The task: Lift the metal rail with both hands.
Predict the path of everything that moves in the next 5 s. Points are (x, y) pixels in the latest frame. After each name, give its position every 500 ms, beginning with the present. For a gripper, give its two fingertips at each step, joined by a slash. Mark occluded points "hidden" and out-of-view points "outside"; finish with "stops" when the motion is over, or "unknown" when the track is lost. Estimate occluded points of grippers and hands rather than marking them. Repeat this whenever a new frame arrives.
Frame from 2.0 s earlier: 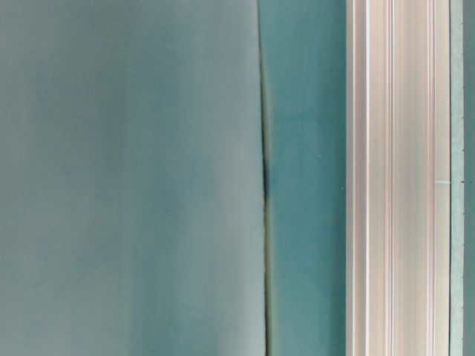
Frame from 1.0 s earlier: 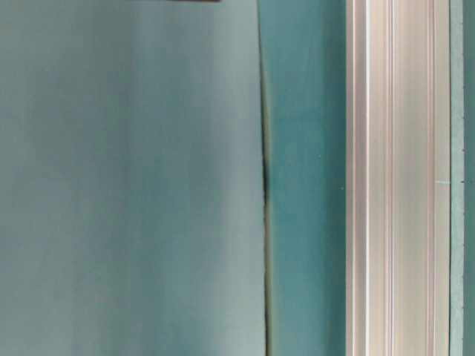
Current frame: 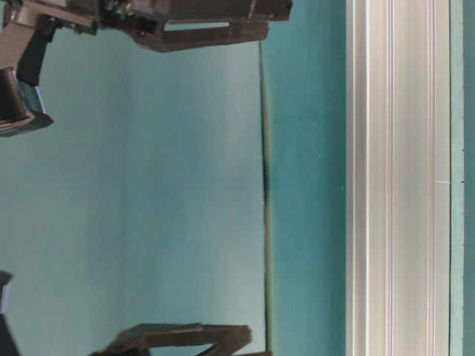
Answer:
silver aluminium rail: (398, 180) (398, 180) (398, 180) (389, 179) (366, 177) (343, 175) (277, 175) (186, 178) hidden hidden hidden
left gripper: (272, 355)/(250, 334) (339, 353)/(304, 330) (407, 350)/(357, 326) (438, 346)/(383, 323) (410, 338)/(366, 321) (383, 330)/(348, 320) (311, 331)/(287, 324) (217, 342)/(199, 334) outside outside outside
right gripper: (290, 10)/(267, 31) (348, 20)/(313, 43) (406, 30)/(358, 56) (432, 34)/(380, 60) (408, 29)/(364, 51) (384, 24)/(348, 42) (318, 21)/(290, 36) (229, 19)/(206, 34) outside outside outside

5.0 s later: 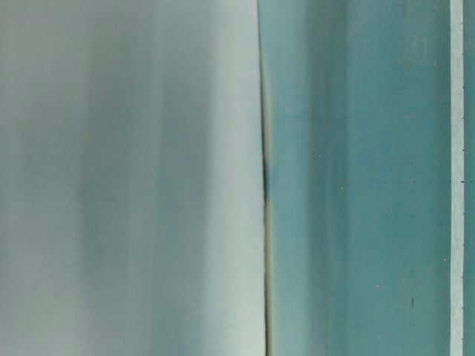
silver aluminium rail: hidden hidden hidden (215, 181) (321, 178) (354, 179) (388, 180) (396, 180) stops
left gripper: outside outside outside (262, 334)/(241, 325) (369, 321)/(341, 313) (401, 324)/(369, 315) (433, 328)/(398, 318) (441, 327)/(405, 318) (442, 325)/(405, 317) (443, 325)/(403, 318) (443, 326)/(399, 320)
right gripper: outside outside outside (236, 45)/(217, 58) (343, 42)/(317, 57) (384, 40)/(354, 57) (426, 38)/(392, 57) (436, 38)/(401, 57) (437, 38)/(401, 57) (439, 38)/(399, 58) (445, 37)/(395, 61)

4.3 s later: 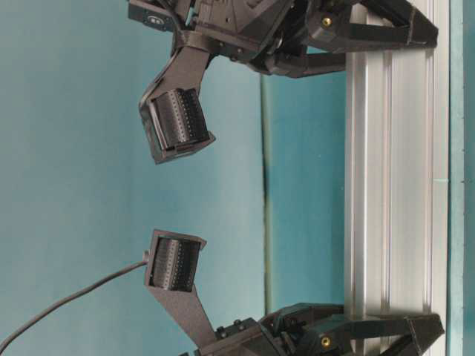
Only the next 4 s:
silver aluminium rail: (396, 180) (396, 181) (395, 181) (394, 181) (398, 166) (400, 167) stops
left gripper: (442, 324)/(405, 317) (443, 325)/(401, 319) (443, 327)/(397, 321) (444, 327)/(393, 322) (453, 308)/(405, 305) (457, 322)/(399, 309) outside outside outside
right gripper: (437, 38)/(401, 56) (443, 37)/(397, 60) (449, 36)/(393, 64) (453, 38)/(389, 66) (452, 37)/(389, 62) (448, 37)/(387, 61) outside outside outside

